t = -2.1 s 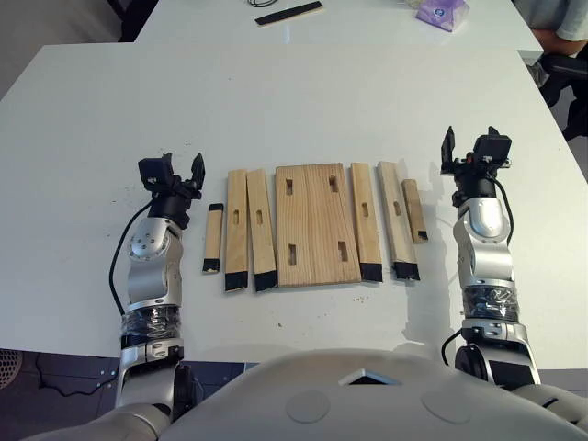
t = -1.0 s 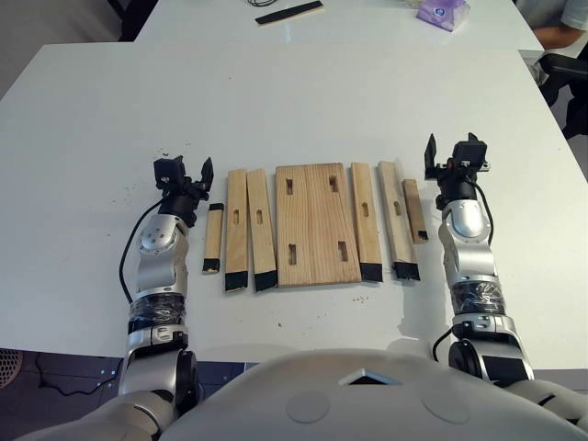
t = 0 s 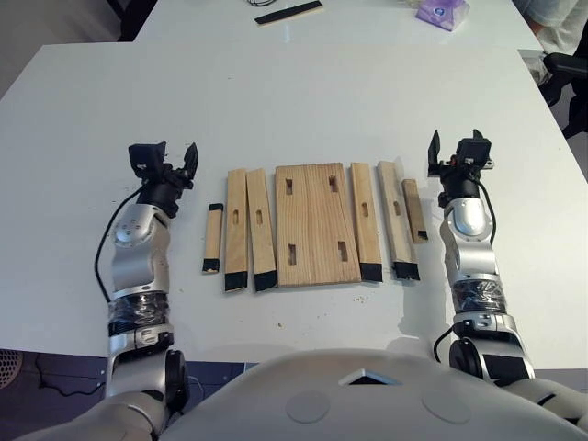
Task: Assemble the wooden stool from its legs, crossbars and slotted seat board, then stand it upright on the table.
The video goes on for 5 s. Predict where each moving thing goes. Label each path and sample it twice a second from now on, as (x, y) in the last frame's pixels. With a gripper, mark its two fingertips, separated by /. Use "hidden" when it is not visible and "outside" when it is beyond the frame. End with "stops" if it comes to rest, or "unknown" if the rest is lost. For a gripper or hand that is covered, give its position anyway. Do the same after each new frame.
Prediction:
short wooden crossbar with two black ends: (213, 238) (213, 238) (213, 238) (211, 237) (201, 231) (186, 221) (195, 169) (211, 51) (342, 34) (349, 97) (342, 110)
left gripper: (164, 141)/(195, 142) (172, 173)/(202, 175) (187, 226)/(216, 230) (195, 236)/(222, 242) (184, 235)/(208, 238) (175, 228)/(193, 228) (184, 177)/(203, 178) (198, 64)/(219, 71) (317, 45)/(338, 66) (323, 107)/(336, 130) (321, 124)/(333, 145)
right gripper: (436, 130)/(475, 130) (447, 139)/(486, 140) (457, 154)/(497, 156) (456, 157)/(496, 160) (451, 157)/(490, 160) (453, 149)/(493, 151) (445, 129)/(485, 128) (413, 86)/(452, 75) (346, 100)/(362, 65) (348, 152)/(353, 109) (356, 152)/(356, 105)

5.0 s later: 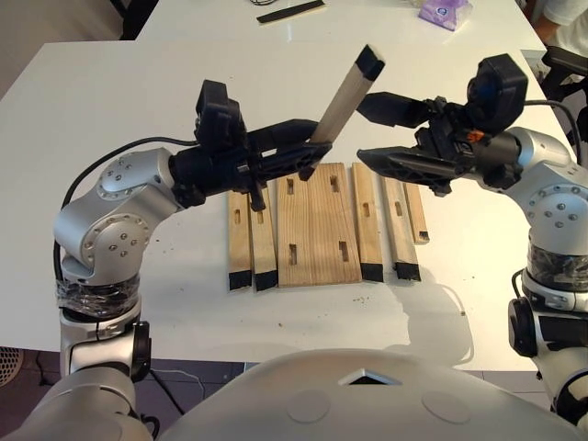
short wooden crossbar with two black ends: (342, 110) (339, 131) (341, 156) (344, 171) (352, 169) (377, 162) (418, 168) (417, 182) (410, 196) (410, 207) (409, 218)
pale wooden leg with black tip: (398, 220) (398, 220) (398, 220) (398, 220) (398, 220) (398, 220) (398, 220) (397, 220) (396, 224) (397, 234) (398, 244)
left gripper: (321, 124)/(333, 145) (323, 144)/(333, 166) (325, 163)/(332, 186) (328, 175)/(334, 199) (316, 162)/(324, 188) (295, 144)/(308, 171) (286, 163)/(303, 185) (288, 170)/(306, 193) (292, 175)/(310, 198) (295, 181)/(312, 204) (297, 187)/(314, 210)
right gripper: (356, 152)/(356, 105) (358, 153)/(360, 111) (342, 176)/(339, 132) (329, 186)/(323, 154) (335, 177)/(332, 154) (361, 168)/(361, 147) (402, 175)/(404, 157) (403, 190)/(404, 173) (395, 207)/(395, 189) (390, 223)/(389, 204) (385, 238)/(383, 219)

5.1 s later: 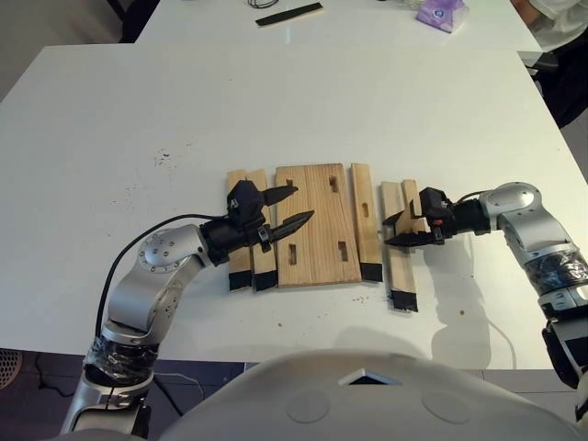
short wooden crossbar with two black ends: (409, 220) (412, 213) (416, 205) (415, 204) (415, 202) (414, 201) (414, 201) (405, 192) (401, 183) (407, 181) (408, 180)
pale wooden leg with black tip: (398, 246) (398, 240) (399, 233) (399, 232) (399, 232) (398, 232) (398, 232) (395, 222) (393, 213) stops
left gripper: (298, 188)/(314, 211) (297, 188)/(313, 212) (297, 188)/(313, 212) (296, 191)/(311, 214) (290, 193)/(304, 215) (275, 196)/(294, 213) (275, 201)/(295, 217) (279, 202)/(299, 218) (279, 205)/(300, 220) (278, 208)/(299, 223) (282, 209)/(302, 223)
right gripper: (384, 242)/(382, 222) (392, 191)/(391, 166) (400, 140)/(400, 110) (385, 168)/(383, 144) (409, 172)/(402, 141) (391, 283)/(397, 257) (408, 260)/(413, 234) (406, 256)/(409, 228) (401, 248)/(408, 220) (397, 234)/(414, 210) (387, 231)/(408, 214)

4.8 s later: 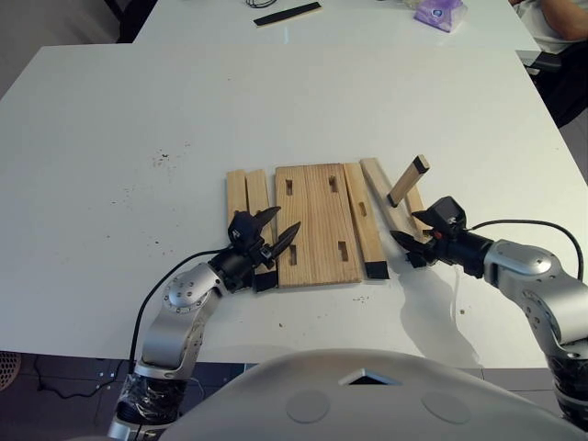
short wooden crossbar with two black ends: (408, 180) (407, 180) (404, 173) (423, 139) (470, 76) (465, 73) (424, 94) (379, 92) (327, 196) (304, 213) (317, 222)
pale wooden leg with black tip: (395, 212) (395, 212) (393, 203) (382, 171) (362, 120) (343, 124) (324, 151) (292, 149) (246, 220) (238, 226) (249, 232)
left gripper: (280, 207)/(300, 221) (283, 210)/(303, 225) (282, 212)/(301, 227) (291, 191)/(310, 211) (321, 134)/(340, 164) (339, 120)/(354, 151) (339, 127)/(351, 154) (305, 125)/(318, 149) (268, 201)/(277, 230) (254, 209)/(263, 240) (269, 215)/(276, 247)
right gripper: (390, 232)/(411, 213) (386, 229)/(407, 213) (387, 220)/(409, 207) (392, 203)/(412, 186) (404, 185)/(417, 152) (395, 190)/(402, 151) (375, 204)/(379, 166) (378, 184)/(390, 152) (420, 153)/(430, 139) (414, 163)/(427, 147) (411, 164)/(425, 148)

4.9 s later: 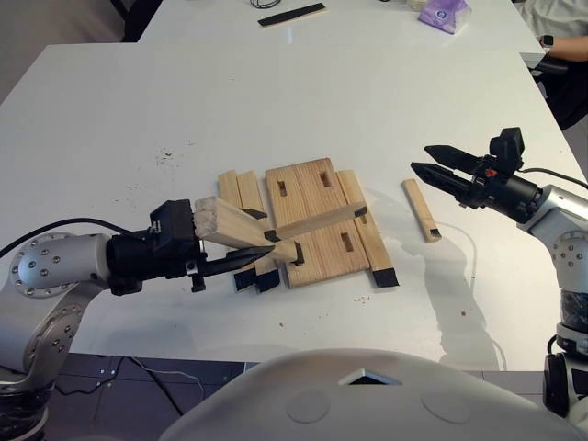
short wooden crossbar with two black ends: (316, 221) (319, 224) (315, 214) (313, 204) (317, 203) (318, 198) stops
wooden leg with black tip: (235, 231) (235, 231) (235, 231) (236, 231) (236, 232) (235, 232) (237, 232) (221, 226) (212, 213) (152, 106) (377, 48)
slotted wooden seat board: (314, 222) (311, 219) (306, 210) (308, 201) (314, 198) stops
pale wooden leg with black tip: (248, 232) (255, 232) (254, 220) (253, 203) (257, 198) (258, 193) stops
left gripper: (267, 215)/(275, 247) (273, 217)/(280, 248) (272, 207)/(278, 236) (272, 193)/(275, 221) (266, 196)/(272, 223) (241, 212)/(260, 232) (227, 232)/(255, 249) (204, 239)/(230, 253) (194, 226)/(216, 233) (138, 139)/(166, 136) (309, 78)/(348, 124)
right gripper: (411, 164)/(424, 148) (411, 163)/(425, 147) (408, 164)/(423, 147) (403, 167)/(417, 151) (402, 171)/(417, 156) (407, 176)/(423, 161) (409, 181)/(425, 166) (406, 185)/(423, 171) (399, 183)/(416, 169) (439, 119)/(459, 110) (421, 67)/(446, 28)

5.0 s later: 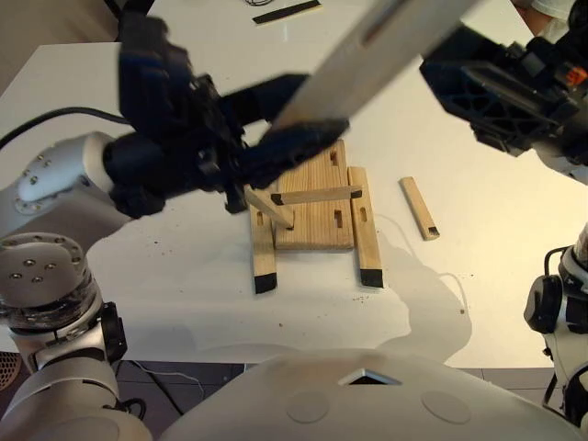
short wooden crossbar with two black ends: (318, 195) (318, 195) (318, 195) (318, 195) (318, 195) (318, 195) (318, 195) (330, 206) stops
wooden leg with black tip: (377, 48) (406, 86) (419, 116) (421, 127) (434, 48) (408, 132) (396, 184) (403, 197) (399, 199) (394, 200) (393, 198)
slotted wooden seat board: (315, 195) (315, 195) (315, 195) (315, 195) (315, 195) (315, 195) (315, 195) (325, 202) stops
pale wooden leg with black tip: (257, 190) (257, 190) (257, 190) (257, 190) (257, 190) (257, 190) (257, 190) (269, 198) (271, 203) stops
left gripper: (309, 78)/(348, 124) (315, 137)/(340, 180) (318, 169)/(336, 213) (321, 174)/(330, 216) (231, 27)/(256, 55) (238, 141)/(261, 173) (244, 202)/(262, 234) (249, 208)/(266, 239) (274, 205)/(291, 239) (282, 189)/(297, 224) (257, 149)/(271, 180)
right gripper: (421, 67)/(446, 28) (405, 109)/(396, 60) (366, 168)/(349, 115) (364, 174)/(353, 131) (421, 48)/(426, 18) (387, 146)/(391, 120) (370, 205)/(371, 177) (378, 219)/(377, 191) (375, 221)/(372, 194) (371, 222)/(367, 195) (371, 220)/(367, 193)

